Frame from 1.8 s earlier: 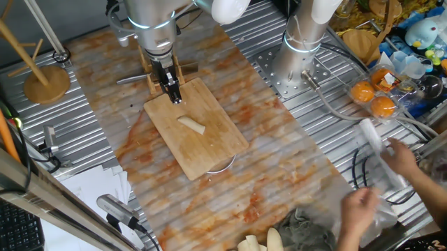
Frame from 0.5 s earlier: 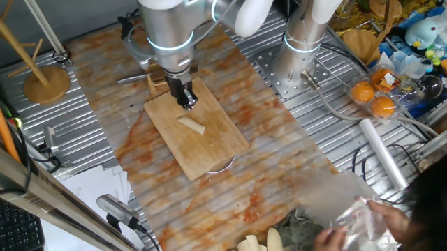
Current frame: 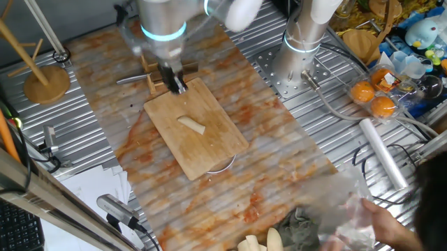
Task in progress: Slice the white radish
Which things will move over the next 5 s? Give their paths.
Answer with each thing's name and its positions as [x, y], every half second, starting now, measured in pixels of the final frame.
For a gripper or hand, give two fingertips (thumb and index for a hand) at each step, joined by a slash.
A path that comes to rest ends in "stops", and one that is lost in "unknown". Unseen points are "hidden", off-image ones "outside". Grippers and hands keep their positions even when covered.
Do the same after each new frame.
clear plastic bag: [338, 206] [339, 202] [336, 206] [335, 208] [334, 209] [334, 211] [329, 207] [333, 206] [336, 208] [339, 210] [343, 212]
hand on the left: [339, 242]/[332, 238] [337, 232]/[330, 231] [328, 223]/[320, 222] [326, 217]/[317, 217] [329, 214]/[320, 215] [331, 210]/[323, 213] [314, 210]/[307, 210] [337, 222]/[323, 210] [344, 222]/[330, 210] [344, 218]/[333, 210] [350, 221]/[337, 212]
hand on the right: [362, 200]/[356, 208] [364, 200]/[354, 207] [352, 217]/[349, 216] [345, 222]/[345, 216] [342, 218]/[342, 211] [339, 214]/[339, 206] [349, 204]/[348, 195] [357, 192]/[355, 196] [360, 190]/[359, 198] [362, 190]/[361, 200] [364, 189]/[364, 200]
gripper: [175, 94]/[175, 94] [166, 73]/[166, 73] [160, 71]/[160, 71] [162, 75]/[158, 69] [165, 77]/[157, 65] [164, 80]/[158, 72] [165, 83]/[159, 75] stops

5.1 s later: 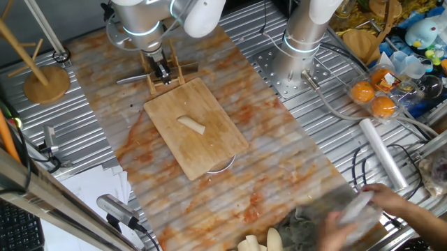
steel cleaver: [163, 73] [163, 73] [163, 73] [163, 73] [163, 73] [161, 69] [159, 64] [156, 66] [161, 88] [172, 102] [179, 108]
clear plastic bag: [345, 213] [337, 201] [334, 178] [332, 177] [331, 177] [326, 159] [322, 144] stops
hand on the left: [355, 226]/[338, 213] [314, 202]/[303, 195] [323, 172]/[308, 166] [323, 172]/[310, 169] [323, 173]/[312, 172] [323, 156]/[309, 156] [329, 151]/[313, 151] outside outside outside outside
hand on the right: [363, 188]/[365, 199] [364, 183]/[363, 195] [355, 172]/[363, 162] [346, 178]/[349, 171] [337, 185]/[335, 179] [339, 163]/[334, 156] [349, 146]/[346, 136] [366, 244]/[362, 241] outside outside outside
gripper: [166, 83]/[161, 75] [167, 85]/[162, 77] [168, 84]/[163, 76] [168, 83]/[164, 76] [167, 80]/[166, 79] [165, 75]/[165, 75] [161, 69]/[161, 69] [157, 73]/[157, 72] [162, 92]/[162, 92] [175, 106]/[175, 106] [181, 113]/[181, 112]

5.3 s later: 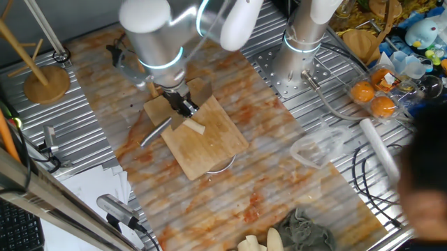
steel cleaver: [184, 110] [187, 112] [189, 112] [189, 112] [191, 113] [194, 116] stops
grey-green cloth: [304, 232] hidden hidden hidden [304, 232] [304, 232] [304, 232] [303, 232] [302, 231] [312, 216] [321, 202]
hand on the right: outside outside outside outside outside outside outside outside [307, 248]/[300, 224] [297, 245]/[289, 226] [287, 242]/[278, 229]
gripper: [186, 116]/[185, 116] [192, 117]/[192, 117] [192, 117]/[192, 117] [192, 117]/[192, 117] [193, 117]/[192, 117] [198, 121]/[198, 121] [202, 122]/[201, 122] stops

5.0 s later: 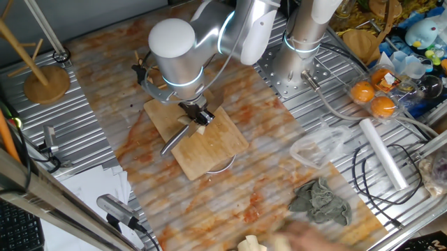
long tapered radish chunk: [279, 243] [272, 240] stops
hand on the right: [287, 242]/[278, 229] [320, 246]/[312, 236] [333, 249]/[328, 242] outside outside outside outside outside outside outside outside

